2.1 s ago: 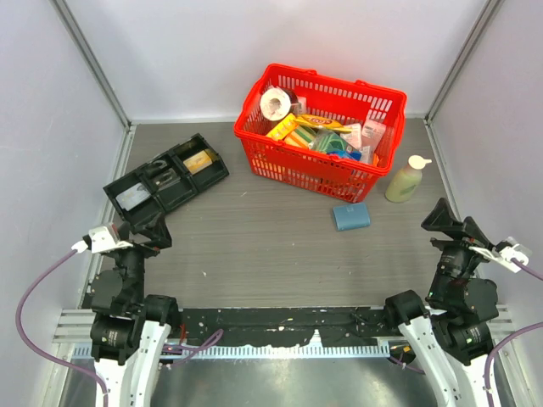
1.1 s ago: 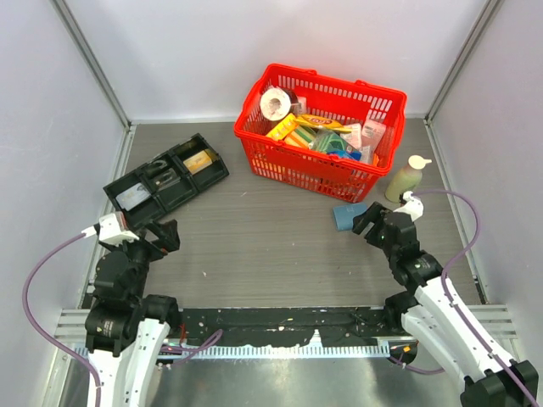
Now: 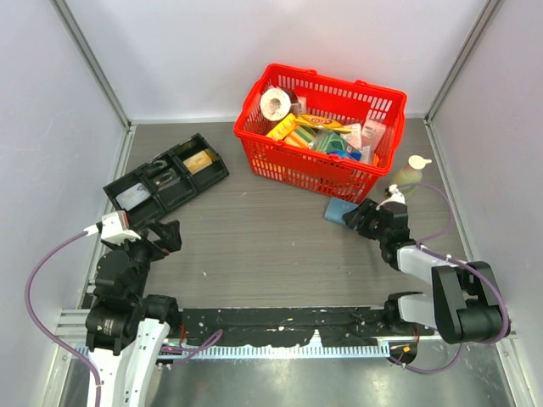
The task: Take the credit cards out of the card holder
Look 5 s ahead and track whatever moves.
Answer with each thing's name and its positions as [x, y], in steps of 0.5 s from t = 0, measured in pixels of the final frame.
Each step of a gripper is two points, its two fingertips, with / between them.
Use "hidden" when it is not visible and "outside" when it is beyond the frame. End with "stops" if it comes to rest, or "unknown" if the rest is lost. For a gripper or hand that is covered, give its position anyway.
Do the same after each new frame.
blue card holder: [342, 213] [332, 214] [331, 214] [326, 212] [324, 211] [323, 211] [321, 210] [318, 216] [303, 230] [283, 244] [277, 252]
robot's left gripper: [148, 229]/[177, 220] [149, 229]/[177, 220] [150, 229]/[178, 220] [159, 228]/[186, 218] [192, 234]/[212, 221] [186, 234]/[209, 222] [180, 235]/[204, 224] [193, 237]/[215, 226] [201, 242]/[222, 229] [190, 250]/[212, 234] [200, 253]/[222, 238]
robot's right gripper: [343, 216]/[357, 223] [330, 219]/[344, 222] [341, 218]/[353, 222] [341, 220]/[341, 220] [326, 224]/[327, 224] [329, 223]/[343, 230] [331, 218]/[335, 222] [329, 224]/[329, 224] [315, 234]/[315, 234] [274, 263]/[277, 260] [272, 252]/[285, 243]

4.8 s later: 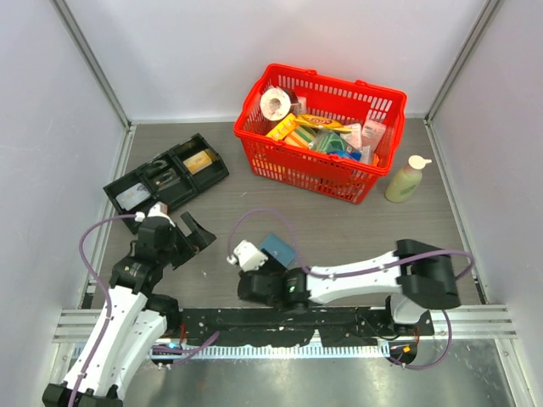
robot's left gripper: [193, 253]/[214, 237] [222, 255]/[244, 244] [247, 258]/[264, 252] [250, 251]/[268, 245] [252, 261]/[269, 255] [264, 261]/[265, 261] [261, 262]/[261, 262] [254, 257]/[262, 253] [257, 253]/[265, 252] [259, 254]/[270, 253] [266, 251]/[268, 251]
robot's right gripper: [261, 271]/[272, 261] [298, 239]/[313, 234] [288, 258]/[298, 255] [287, 258]/[296, 257] [281, 256]/[291, 256] [280, 255]/[290, 255] [272, 254]/[281, 254] [276, 256]/[277, 256] stops

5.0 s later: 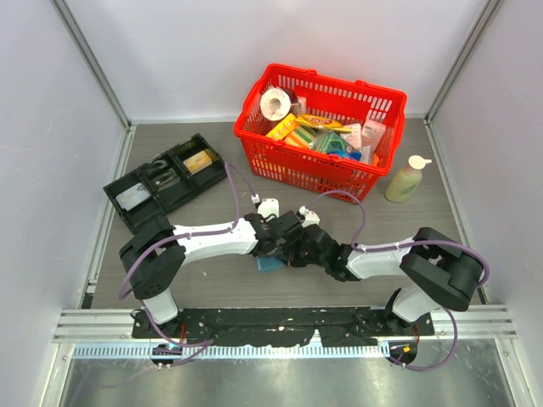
blue card holder: [268, 254] [270, 254] [270, 254] [275, 253] [278, 253] [282, 252] [285, 251] [285, 250] [284, 249] [276, 252] [271, 255]
robot's left gripper: [266, 251]/[267, 251] [256, 252]/[261, 252] [261, 253]/[271, 253] [269, 251]/[275, 251] [273, 250]/[274, 250] [258, 251]/[258, 251] [236, 257]/[245, 254] [253, 249]/[279, 242] [264, 248]/[266, 248] [253, 257]/[253, 257] [253, 258]/[253, 258]
robot's right gripper: [279, 256]/[279, 256] [280, 256]/[280, 256] [280, 256]/[280, 256] [283, 257]/[284, 257] [286, 257]/[287, 257] [294, 254]/[294, 254] [296, 252]/[298, 252] [295, 251]/[298, 251] [295, 251]/[298, 251] [282, 247]/[302, 242] [269, 260]/[289, 248]

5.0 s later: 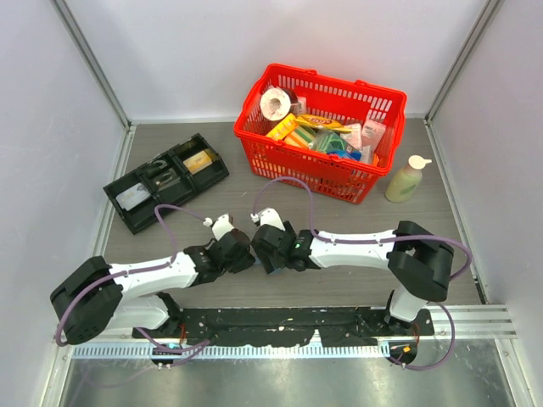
blue card holder: [271, 255] [269, 256] [267, 252] [266, 249] [267, 247] [268, 247] [262, 253] [263, 252] [267, 250] [270, 250] [255, 254]
robot's left gripper: [252, 259]/[253, 258] [251, 260]/[252, 260] [250, 258]/[250, 257] [239, 262]/[240, 262] [262, 230]/[263, 230] [246, 247]/[246, 247] [226, 263]/[227, 262] [223, 263]/[227, 262] [221, 235]/[238, 226] [238, 233]/[255, 225] [240, 237]/[248, 232]
robot's right gripper: [269, 260]/[289, 248] [266, 260]/[287, 247] [282, 242]/[298, 235] [305, 243]/[315, 240] [291, 230]/[306, 225] [282, 239]/[294, 235] [273, 247]/[283, 243] [277, 250]/[285, 248] [280, 250]/[288, 247] [271, 246]/[278, 243] [250, 266]/[256, 262]

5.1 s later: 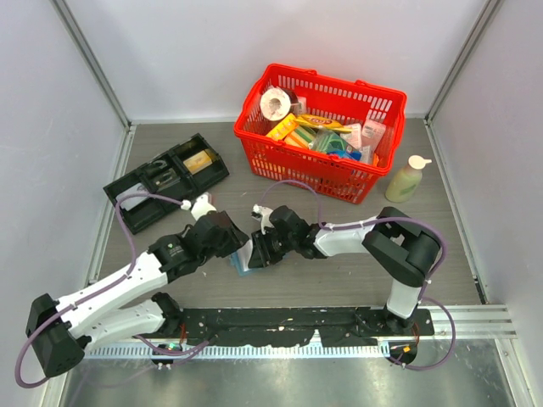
blue card holder: [249, 256] [251, 255] [261, 254] [261, 253] [261, 252] [261, 252] [262, 252] [263, 252] [263, 252] [263, 253] [262, 258]
robot's left gripper: [240, 240]/[247, 236] [242, 252]/[244, 250] [243, 253]/[245, 252] [250, 250]/[254, 247] [257, 248]/[262, 244] [257, 248]/[262, 245] [259, 249]/[262, 246] [261, 248]/[261, 247] [261, 248]/[262, 247] [263, 247]/[263, 247] [259, 253]/[260, 253]
robot's right gripper: [250, 266]/[255, 263] [251, 264]/[257, 261] [265, 242]/[269, 241] [271, 249]/[274, 248] [271, 249]/[274, 248] [278, 245]/[282, 244] stops

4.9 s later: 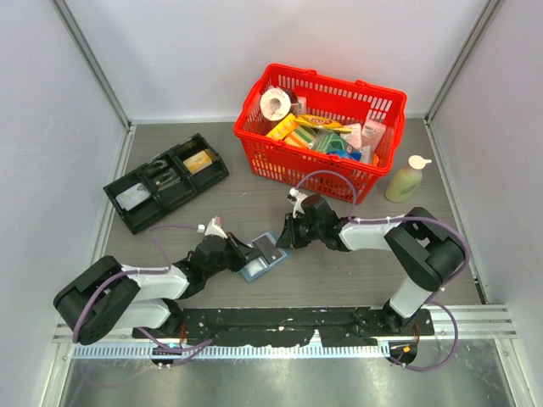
black credit card: [267, 249] [265, 251] [262, 252] [261, 253] [261, 253] [253, 254] [241, 255] [249, 246] [269, 248] [271, 234] [273, 220]
robot's left gripper: [260, 252]/[260, 252] [256, 257]/[256, 257] [254, 257]/[254, 257] [250, 259]/[253, 256] [254, 256]/[255, 255] [248, 255]/[249, 255] [235, 256]/[235, 255] [244, 246]/[245, 246] [267, 245]/[267, 245] [269, 246]/[270, 248] [240, 214]/[261, 227]
robot's right gripper: [278, 245]/[279, 245] [275, 245]/[278, 244] [264, 247]/[266, 246] [265, 249]/[268, 249] [265, 249]/[268, 249] [266, 248]/[269, 248] [269, 247]/[273, 246] [270, 226]/[280, 214] [276, 246]/[276, 229] [276, 241]/[276, 241] [285, 216]/[285, 216]

